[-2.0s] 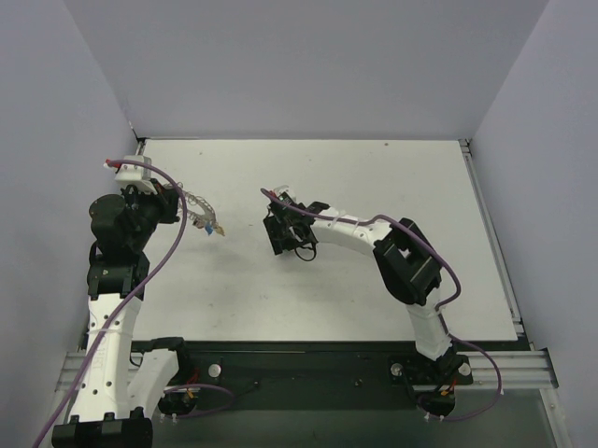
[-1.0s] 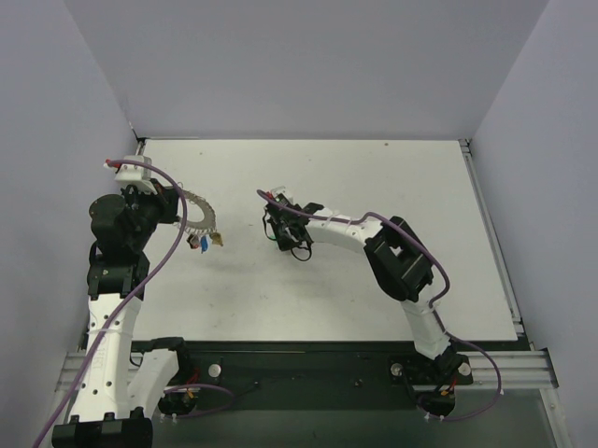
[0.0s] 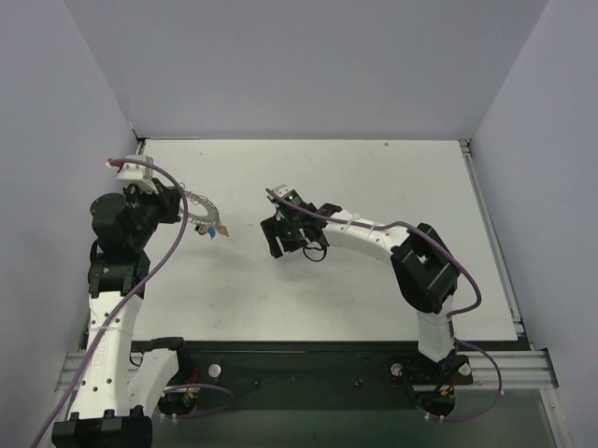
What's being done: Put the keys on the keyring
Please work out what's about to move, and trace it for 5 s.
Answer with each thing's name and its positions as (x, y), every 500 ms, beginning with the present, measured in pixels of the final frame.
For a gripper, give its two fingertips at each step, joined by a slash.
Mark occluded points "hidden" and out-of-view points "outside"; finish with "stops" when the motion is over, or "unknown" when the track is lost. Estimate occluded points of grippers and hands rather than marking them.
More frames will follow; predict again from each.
large metal keyring with tagged keys: (200, 211) (197, 215) (197, 215) (198, 214) (199, 212) (200, 212) (199, 214) (201, 215) (212, 215) (242, 228) (276, 251)
key with green tag: hidden hidden hidden (278, 246) (279, 248) (279, 250) (279, 250) (280, 248) (287, 242) (296, 239) (304, 252)
robot's left gripper: (180, 188)/(180, 188) (181, 189)/(181, 189) (180, 189)/(180, 189) (180, 189)/(180, 189) (180, 189)/(180, 189) (180, 189)/(180, 189) (181, 189)/(181, 189) (181, 189)/(181, 189) (191, 188)/(191, 188) (233, 199)/(233, 199) (272, 230)/(272, 230)
robot's right gripper: (274, 252)/(290, 244) (280, 246)/(291, 241) (277, 246)/(285, 243) (278, 248)/(281, 246) (279, 251)/(281, 249) (279, 253)/(282, 252) (281, 255)/(283, 253) (281, 254)/(281, 254) (289, 248)/(289, 248) (296, 232)/(296, 232) (306, 247)/(306, 247)

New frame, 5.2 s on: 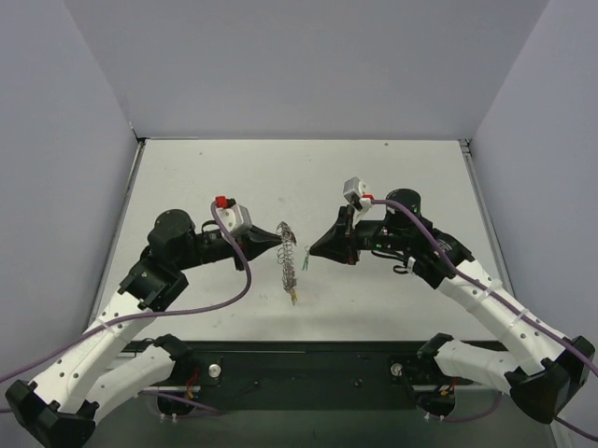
large metal keyring with tagged keys: (288, 259) (293, 268) (290, 270) (291, 272) (289, 267) (287, 270) (289, 268) (288, 265) (286, 264) (283, 264) (282, 269)
key with green tag: (306, 259) (305, 255) (299, 258) (296, 256) (294, 255) (292, 256) stops
robot's left gripper: (281, 238)/(281, 238) (286, 245)/(286, 245) (287, 249)/(287, 249) (286, 249)/(286, 249) (285, 250)/(285, 250) (285, 250)/(285, 250) (286, 250)/(286, 250) (285, 251)/(285, 251) (284, 250)/(284, 250) stops
robot's right gripper: (310, 250)/(310, 250) (313, 253)/(313, 253) (304, 252)/(304, 252) (297, 253)/(297, 253) (296, 251)/(296, 251) (293, 252)/(293, 252) (292, 253)/(292, 253) (292, 251)/(292, 251) (291, 247)/(291, 247) stops

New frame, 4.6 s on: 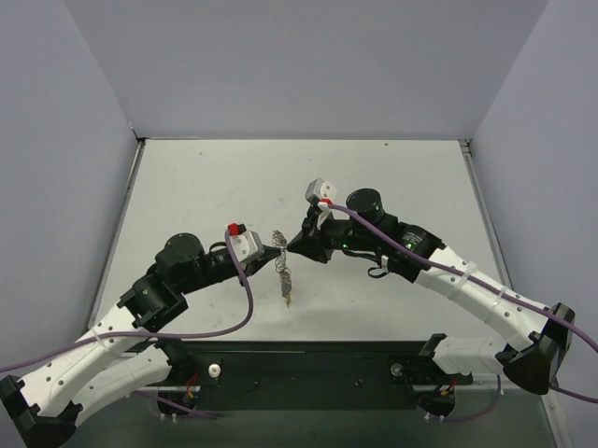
large metal keyring with tagged keys: (282, 266) (282, 270) (285, 273) (280, 272) (266, 267) stops
key with green tag: (286, 254) (289, 258) (310, 297) (326, 324) stops
robot's left gripper: (281, 251)/(281, 251) (281, 253)/(281, 253) (281, 254)/(281, 254) (276, 249)/(276, 249) (260, 245)/(260, 245) stops
robot's right gripper: (288, 246)/(288, 246) (288, 246)/(288, 246) (291, 240)/(291, 240) (297, 241)/(297, 241) (319, 295)/(331, 285) (324, 324)/(335, 316) (326, 322)/(333, 316) (326, 324)/(331, 320) stops

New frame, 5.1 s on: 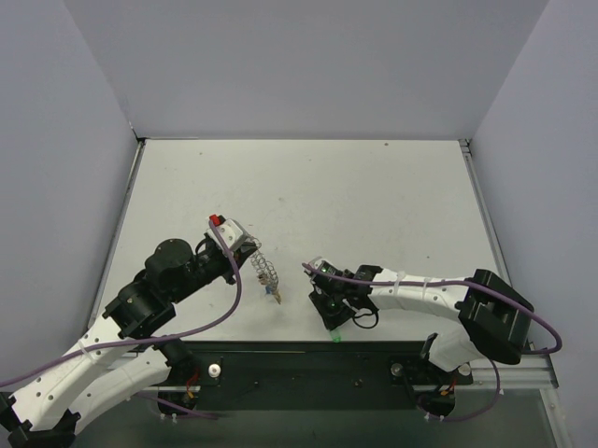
large metal keyring with tagged keys: (263, 269) (263, 269) (265, 271) (276, 279) (282, 280) (282, 276) (280, 273) stops
key with green tag: (330, 327) (327, 327) (323, 306) (313, 281) (305, 273) (295, 267) (286, 269) (284, 268) stops
robot's left gripper: (255, 245)/(255, 245) (255, 245)/(255, 245) (256, 247)/(256, 247) (271, 259)/(271, 259) (282, 261)/(282, 261) (278, 258)/(278, 258) (275, 256)/(275, 256) (275, 257)/(275, 257) stops
robot's right gripper: (328, 327)/(332, 324) (330, 326)/(330, 326) (323, 300)/(323, 300) (314, 278)/(314, 278) (307, 268)/(307, 268) (298, 260)/(298, 260) (285, 263)/(285, 263) (285, 260)/(285, 260) (281, 263)/(281, 263) stops

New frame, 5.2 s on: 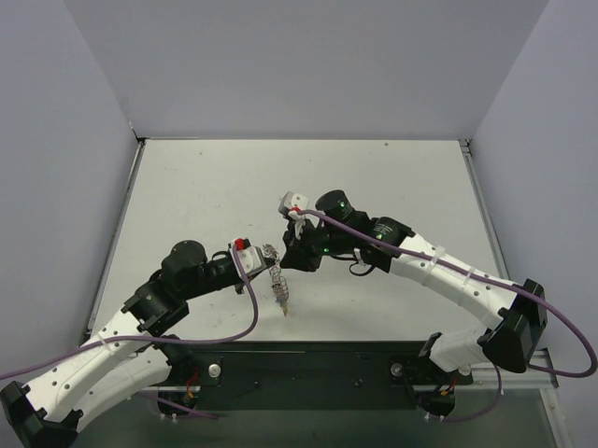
large metal keyring with tagged keys: (277, 276) (278, 280) (280, 280) (282, 281) (285, 280) (287, 278) (289, 277) (295, 282) (296, 287) (290, 296) (278, 313)
key with green tag: (279, 269) (281, 270) (284, 269) (287, 269) (292, 267) (301, 274) (313, 288) (320, 292) stops
robot's left gripper: (275, 262)/(275, 262) (277, 263)/(277, 263) (279, 264)/(279, 264) (280, 263)/(280, 263) (282, 261)/(282, 261) (283, 257)/(283, 257) (285, 255)/(285, 255) (291, 260)/(291, 260) (293, 264)/(293, 264) (293, 265)/(293, 265) (291, 258)/(291, 258)
robot's right gripper: (281, 263)/(281, 263) (283, 265)/(283, 265) (286, 264)/(286, 264) (288, 264)/(288, 264) (291, 260)/(291, 260) (302, 255)/(302, 255) (301, 263)/(309, 243) (299, 271)/(299, 255) (298, 268)/(297, 258) (296, 269)/(295, 260) (295, 264)/(295, 264)

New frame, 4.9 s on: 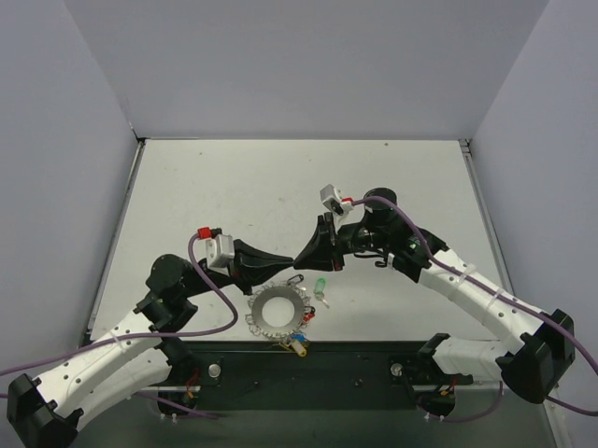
robot's left gripper: (292, 260)/(292, 260) (280, 245)/(280, 245) (264, 254)/(277, 258) (257, 255)/(275, 260) (251, 259)/(270, 261) (240, 262)/(260, 263) (239, 262)/(259, 262) (241, 262)/(260, 262) (234, 258)/(252, 255) (203, 242)/(216, 233) (208, 243)/(221, 235)
robot's right gripper: (294, 265)/(294, 265) (293, 265)/(294, 261) (292, 270)/(302, 258) (293, 287)/(310, 270) (294, 301)/(310, 283) (293, 301)/(310, 283) (291, 295)/(307, 281) (291, 292)/(306, 281) (280, 311)/(289, 295) (266, 327)/(272, 316) (258, 327)/(263, 320)

